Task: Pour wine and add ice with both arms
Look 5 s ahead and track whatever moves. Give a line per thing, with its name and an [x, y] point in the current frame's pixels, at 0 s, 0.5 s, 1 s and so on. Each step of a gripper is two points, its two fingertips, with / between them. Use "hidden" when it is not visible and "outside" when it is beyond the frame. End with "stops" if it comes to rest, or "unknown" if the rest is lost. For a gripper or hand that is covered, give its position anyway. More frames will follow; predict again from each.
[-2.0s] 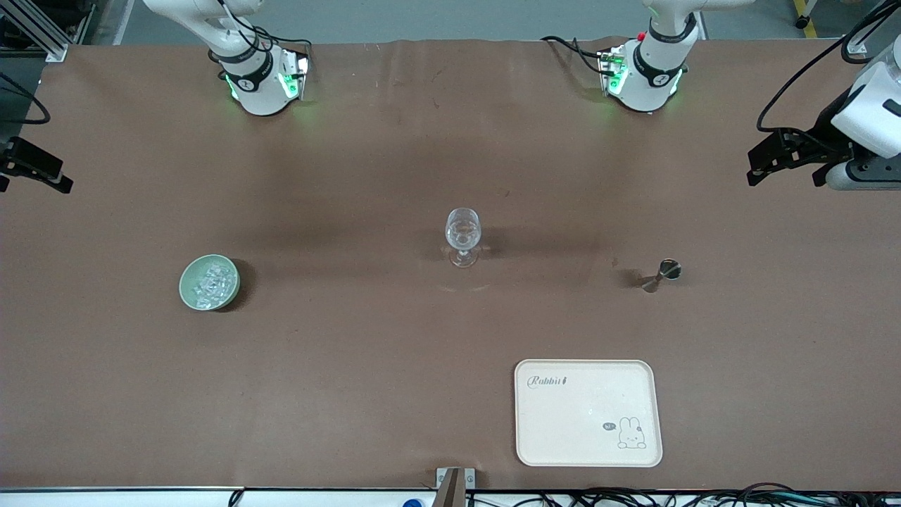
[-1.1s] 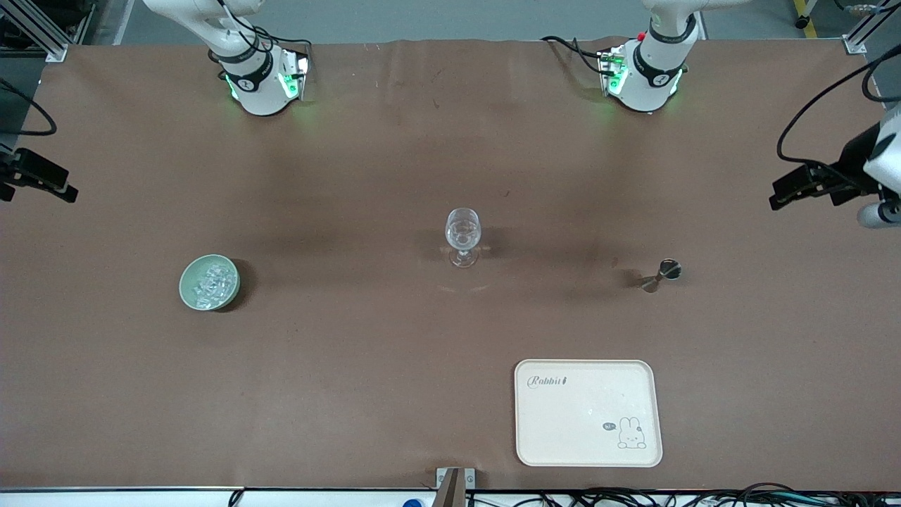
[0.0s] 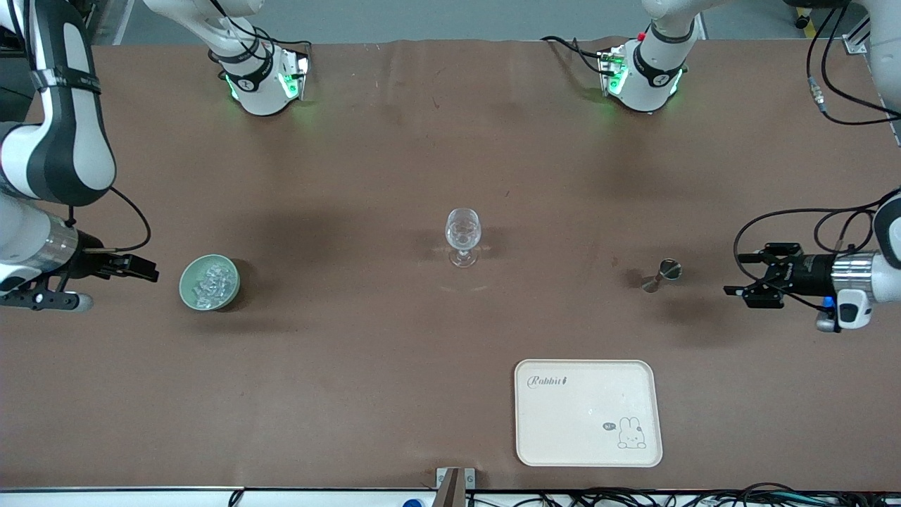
metal jigger: [662, 276] [662, 276] [662, 276] [662, 276] [662, 276] [661, 276] [661, 276] [659, 276] [653, 279] [626, 283] [585, 279]
clear ice cube: [214, 286] [214, 286] [214, 286] [214, 286] [214, 286] [214, 286] [214, 286] [211, 285] [189, 281] [137, 270] [107, 244]
robot's left gripper: [726, 289]/[739, 260] [696, 295]/[703, 265] [678, 294]/[683, 266] [667, 290]/[670, 267] [661, 289]/[663, 268] [657, 287]/[659, 270] [655, 286]/[657, 270] [654, 284]/[655, 274] [648, 284]/[649, 276] [622, 293]/[623, 284] [579, 291]/[580, 281]
robot's right gripper: [109, 274]/[153, 277] [132, 272]/[171, 275] [157, 270]/[192, 275] [175, 276]/[206, 281] [188, 279]/[213, 284] [191, 283]/[214, 288] [196, 284]/[213, 288] [202, 284]/[209, 286] [180, 281]/[188, 283] [119, 279]/[128, 280] [89, 254]/[102, 254]

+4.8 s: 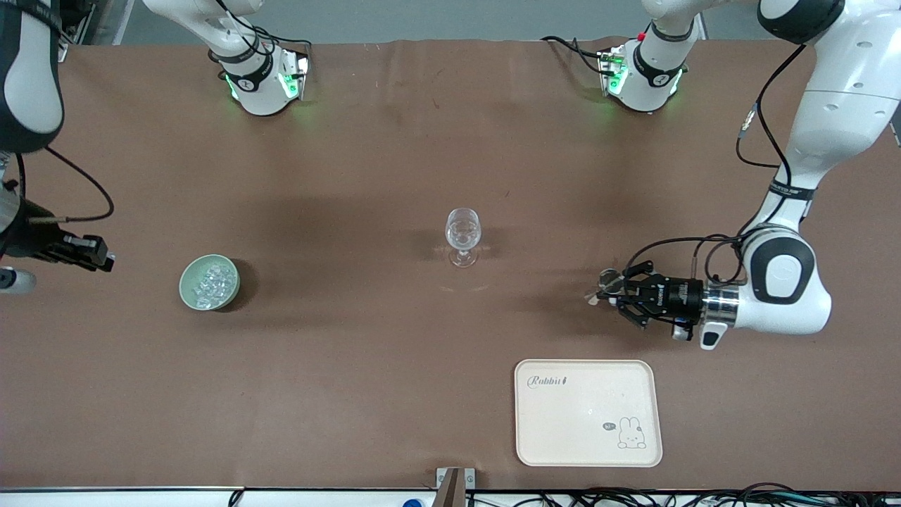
metal jigger: [602, 287] [549, 262] [513, 236] [493, 220] [489, 219] [490, 218] [521, 258] [559, 305] [594, 345] [628, 383] [627, 382]
clear ice cube: [113, 259] [96, 214] [81, 195] [72, 194] [72, 193] [73, 193] [75, 194] [159, 195] [278, 197] [395, 199] [428, 209]
robot's left gripper: [598, 294]/[599, 285] [539, 273]/[541, 263] [508, 240]/[510, 230] [493, 228]/[495, 219] [495, 227]/[496, 218] [496, 231]/[497, 222] [514, 257]/[515, 248] [564, 344]/[563, 334] [619, 381]/[616, 371] [626, 391]/[622, 382] [623, 389]/[619, 379]
robot's right gripper: [97, 266]/[108, 266] [76, 218]/[88, 218] [69, 203]/[81, 203] [51, 203]/[65, 203] [55, 204]/[68, 204] [57, 202]/[70, 202] [58, 202]/[71, 202] [112, 205]/[124, 205] [260, 202]/[272, 204] [369, 215]/[380, 218] [434, 226]/[444, 228]

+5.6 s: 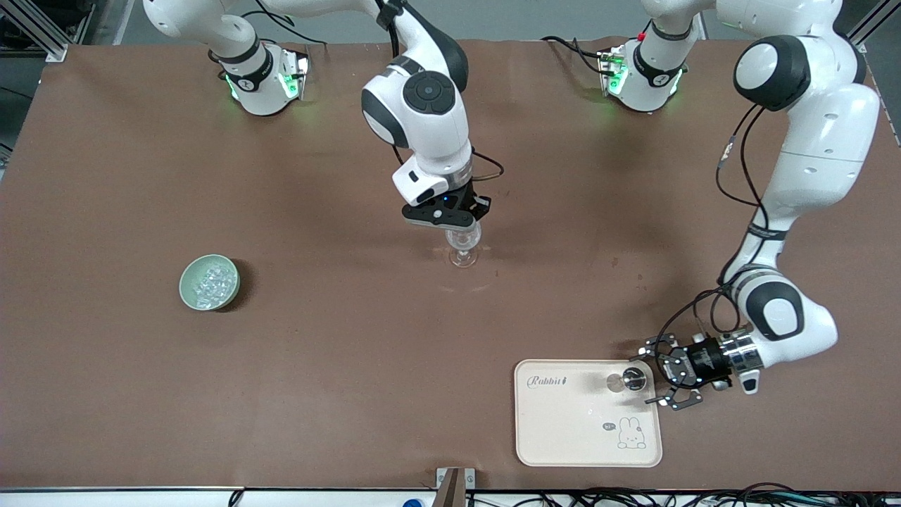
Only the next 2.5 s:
robot's left gripper: [647, 400]/[632, 362] [702, 367]/[703, 326] [723, 323]/[749, 293] [744, 262]/[787, 242] [743, 193]/[802, 187] [748, 163]/[808, 160]
robot's right gripper: [455, 224]/[465, 225] [454, 224]/[473, 226] [441, 226]/[473, 231] [342, 236]/[380, 242] [166, 254]/[206, 261] [55, 235]/[98, 239]

